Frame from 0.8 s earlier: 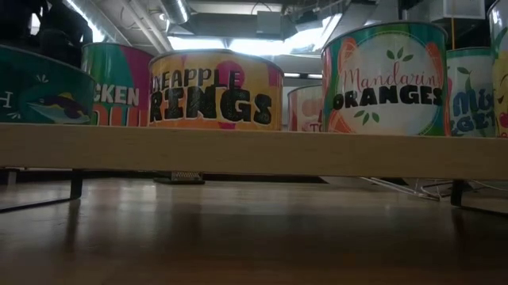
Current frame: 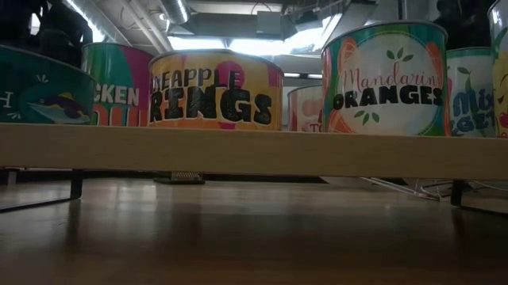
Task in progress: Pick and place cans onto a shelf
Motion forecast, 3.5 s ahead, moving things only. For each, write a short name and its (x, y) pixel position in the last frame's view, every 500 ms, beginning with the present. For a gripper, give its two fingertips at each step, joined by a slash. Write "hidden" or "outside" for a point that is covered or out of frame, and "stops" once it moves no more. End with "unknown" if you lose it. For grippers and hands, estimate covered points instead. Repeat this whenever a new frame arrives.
robot's right gripper: (390, 35)/(385, 39) (402, 42)/(396, 47) (411, 48)/(404, 53) (407, 64)/(400, 67) (400, 73)/(395, 76) stops

